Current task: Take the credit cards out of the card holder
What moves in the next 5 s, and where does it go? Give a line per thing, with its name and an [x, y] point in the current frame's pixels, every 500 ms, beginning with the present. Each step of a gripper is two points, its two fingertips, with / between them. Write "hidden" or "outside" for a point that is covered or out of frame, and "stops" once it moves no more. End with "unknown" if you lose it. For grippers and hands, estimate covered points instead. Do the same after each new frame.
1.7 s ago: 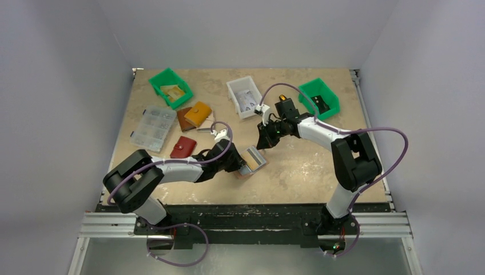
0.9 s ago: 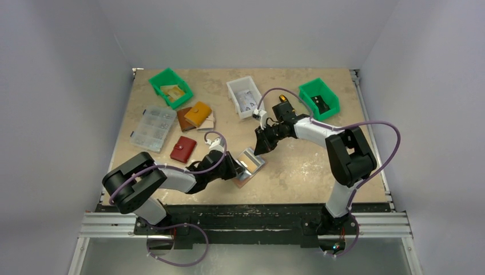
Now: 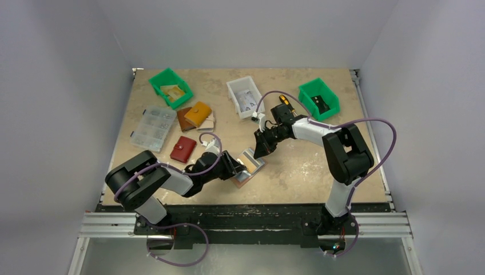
robot's left gripper: [241, 169]/[245, 167] [241, 168]/[245, 166] [241, 168]/[245, 166] [242, 167]/[245, 165] [241, 168]/[245, 166] [240, 169]/[245, 166] [238, 168]/[246, 164] [235, 160]/[244, 158] stops

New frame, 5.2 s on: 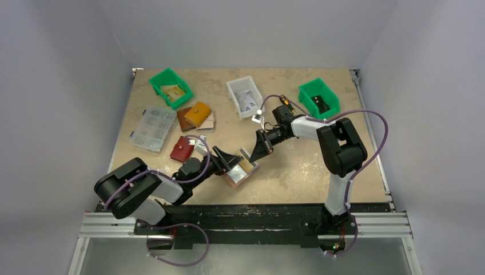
robot's left gripper: [236, 160]/[242, 157] [238, 160]/[241, 159] [239, 160]/[240, 160] [239, 160]/[241, 160] [240, 162]/[243, 160] [241, 163]/[243, 162] [242, 164]/[242, 163] [243, 166]/[244, 166] [242, 167]/[243, 167] [241, 165]/[245, 165] [240, 164]/[244, 163]

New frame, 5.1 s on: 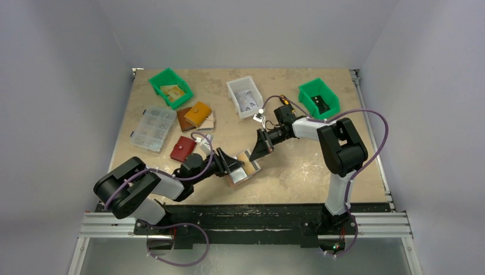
gold card with black stripe: [247, 163] [248, 163] [249, 163] [245, 168] [243, 170] [243, 171] [242, 171] [242, 172] [241, 172] [240, 172] [238, 175]
robot's left gripper: [239, 164]/[243, 162] [243, 162]/[245, 161] [244, 164]/[244, 163] [239, 168]/[239, 168] [237, 171]/[237, 171] [236, 172]/[237, 172] [235, 173]/[235, 172] [233, 174]/[237, 171] [236, 173]/[238, 170] [235, 175]/[235, 175] [234, 175]/[234, 174]

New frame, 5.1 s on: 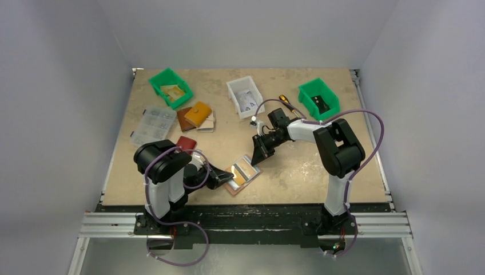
gold card with black stripe: [237, 175] [229, 177] [225, 172] [236, 159] [252, 157] [260, 162] [261, 155] [262, 140] [260, 134] [256, 135] [223, 115]
robot's left gripper: [233, 175]/[233, 174] [226, 173]/[226, 173] [220, 173]/[220, 172] [231, 157]/[231, 158] [252, 158]/[253, 159] [258, 161]/[259, 161] [232, 150]/[249, 156] [245, 154]/[250, 141] [252, 144]/[252, 129] [253, 135]/[253, 134] [230, 123]/[230, 122]
robot's right gripper: [252, 164]/[253, 163] [252, 163]/[253, 163] [253, 162]/[255, 160] [255, 159]/[255, 149] [268, 163]/[263, 145] [266, 159]/[265, 156] [267, 159]/[267, 159] [267, 133]/[267, 133] [264, 133]/[264, 132] [259, 138]/[259, 138] [269, 156]/[267, 129]

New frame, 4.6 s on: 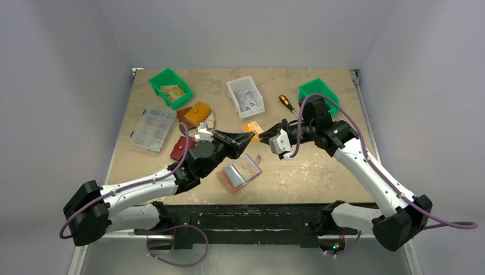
gold card with black stripe: [253, 131] [211, 108] [183, 89] [176, 88] [174, 90] stops
robot's left gripper: [253, 134]/[253, 133] [214, 115]/[214, 114] [178, 92]/[179, 91] [175, 90]/[175, 89] [173, 89]/[174, 89] [165, 84]/[170, 79] [150, 93]/[166, 80] [201, 135]/[209, 132] [230, 164]/[238, 163] [230, 170]/[235, 168] [230, 173]/[234, 171]
robot's right gripper: [260, 142]/[258, 136] [270, 156]/[269, 129] [268, 155]/[267, 128] [268, 155]/[267, 129] [268, 156]/[267, 130] [268, 156]/[266, 130] [268, 157]/[267, 131] [262, 167]/[261, 146] [254, 166]/[255, 159] [250, 163]/[251, 161] [247, 165]/[250, 162]

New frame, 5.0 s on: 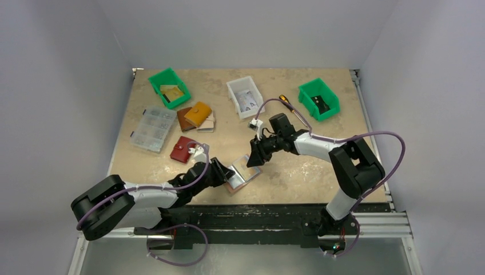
robot's left gripper: [230, 173]/[234, 172] [230, 173]/[234, 172] [231, 173]/[235, 172] [231, 174]/[235, 172] [232, 174]/[235, 173] [233, 175]/[236, 173] [234, 175]/[237, 174] [236, 176]/[240, 174] stops
robot's right gripper: [247, 165]/[249, 162] [246, 166]/[249, 162] [247, 165]/[252, 161] [247, 168]/[251, 164] [247, 168]/[250, 165] [246, 169]/[249, 166] [245, 170]/[247, 168] [245, 170]/[246, 169] stops

